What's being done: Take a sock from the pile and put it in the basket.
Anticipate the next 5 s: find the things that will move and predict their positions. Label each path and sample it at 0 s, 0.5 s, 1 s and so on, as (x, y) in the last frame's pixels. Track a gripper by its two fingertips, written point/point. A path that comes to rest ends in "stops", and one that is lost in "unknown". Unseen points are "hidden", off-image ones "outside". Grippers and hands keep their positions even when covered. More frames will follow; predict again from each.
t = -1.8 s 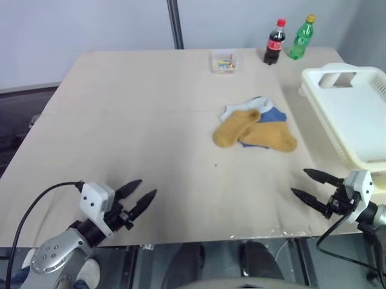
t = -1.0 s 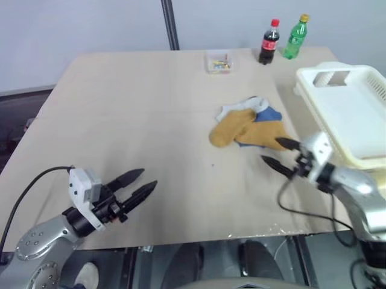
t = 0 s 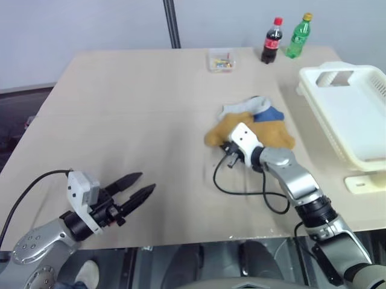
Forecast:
mustard yellow sock: (229, 128) (217, 152) (212, 164) (213, 165) (221, 170) (229, 175) stops
mustard yellow sock: (265, 134) (267, 135) (266, 135) (264, 134) (264, 134) (264, 134) (264, 134) (265, 134) (264, 134) (240, 139) (223, 145)
left gripper: (142, 173)/(156, 184) (144, 170)/(157, 182) (146, 168)/(159, 181) (148, 168)/(160, 181) (149, 167)/(161, 180) (149, 166)/(161, 179) (152, 161)/(163, 174) (157, 158)/(169, 171) (163, 160)/(174, 173) stops
right gripper: (221, 145)/(226, 142) (206, 164)/(213, 155) (211, 166)/(219, 154) (233, 160)/(239, 155) (242, 171)/(247, 167) (252, 182)/(255, 178) (264, 174)/(271, 169) (272, 155)/(282, 150) (270, 144)/(276, 140) (249, 146)/(253, 143) (232, 154)/(241, 145)

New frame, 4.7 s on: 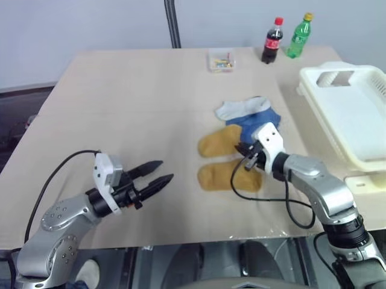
mustard yellow sock: (225, 142) (222, 148) (223, 148) (225, 147) (227, 145) (223, 144) (218, 150) (217, 152) (221, 159) (230, 176) (231, 173)
left gripper: (163, 161)/(174, 175) (162, 159)/(174, 170) (185, 144)/(195, 156) (197, 147)/(206, 157) (203, 148)/(207, 151) (198, 144)/(202, 147) (195, 155)/(200, 158) (194, 158)/(198, 161) (194, 163)/(199, 166) (195, 176)/(199, 179) (198, 166)/(201, 170)
right gripper: (235, 146)/(239, 143) (230, 160)/(242, 147) (242, 157)/(253, 146) (244, 157)/(253, 149) (247, 155)/(251, 152) (248, 152)/(253, 149) (236, 157)/(247, 149) (233, 154)/(240, 149) (243, 160)/(246, 158) (259, 182)/(262, 179) (260, 182)/(263, 179)

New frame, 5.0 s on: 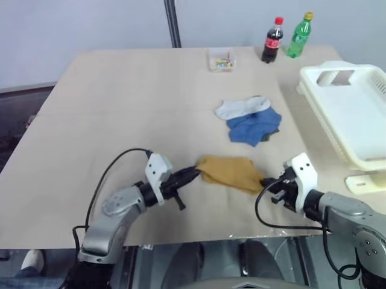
left gripper: (198, 166)/(201, 170) (197, 164)/(200, 169) (194, 165)/(201, 171) (188, 164)/(199, 173) (185, 167)/(198, 178) (206, 168)/(210, 172) (210, 170)/(214, 173) (214, 172)/(218, 174) (215, 173)/(218, 176) (222, 180)/(225, 182) (222, 163)/(225, 165)
right gripper: (260, 182)/(263, 179) (260, 184)/(263, 181) (249, 183)/(256, 174) (239, 179)/(247, 167) (230, 176)/(241, 161) (230, 176)/(241, 162) (230, 176)/(240, 161) stops

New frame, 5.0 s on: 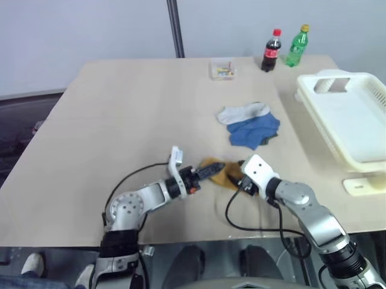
mustard yellow sock: (232, 176) (233, 176) (239, 175) (242, 176) (244, 177) (245, 177) (251, 179) (250, 181) (249, 180) (251, 174) (282, 146)
mustard yellow sock: (230, 174) (232, 174) (238, 173) (241, 174) (244, 175) (245, 176) (251, 178) (250, 180) (249, 180) (251, 173) (282, 145)
left gripper: (222, 163)/(225, 165) (221, 159)/(224, 160) (234, 160)/(236, 163) (239, 163)/(242, 166) (242, 167)/(245, 170) (243, 169)/(246, 172) (226, 173)/(229, 184) (217, 155)/(227, 182) (218, 159)/(227, 189) (217, 160)/(226, 191) (223, 145)/(235, 175)
right gripper: (227, 175)/(238, 162) (226, 174)/(237, 161) (232, 180)/(240, 162) (236, 180)/(245, 160) (238, 176)/(250, 156) (238, 177)/(253, 158) (248, 176)/(267, 167) (246, 182)/(264, 170) (248, 181)/(259, 175) (251, 174)/(259, 171) (282, 146)/(290, 142)

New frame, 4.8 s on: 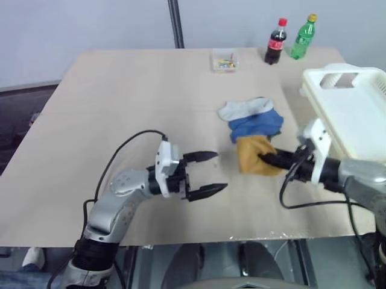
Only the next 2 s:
mustard yellow sock: (258, 156) (319, 130) (360, 117) (367, 121) (369, 122)
mustard yellow sock: (258, 155) (319, 129) (360, 116) (367, 121) (369, 122)
left gripper: (218, 154)/(228, 184) (231, 131)/(245, 161) (238, 119)/(254, 149) (225, 132)/(241, 159) (201, 151)/(218, 175)
right gripper: (258, 155)/(267, 151) (319, 131)/(325, 128) (360, 117)/(365, 115) (333, 130)/(341, 123) (272, 158)/(284, 143)

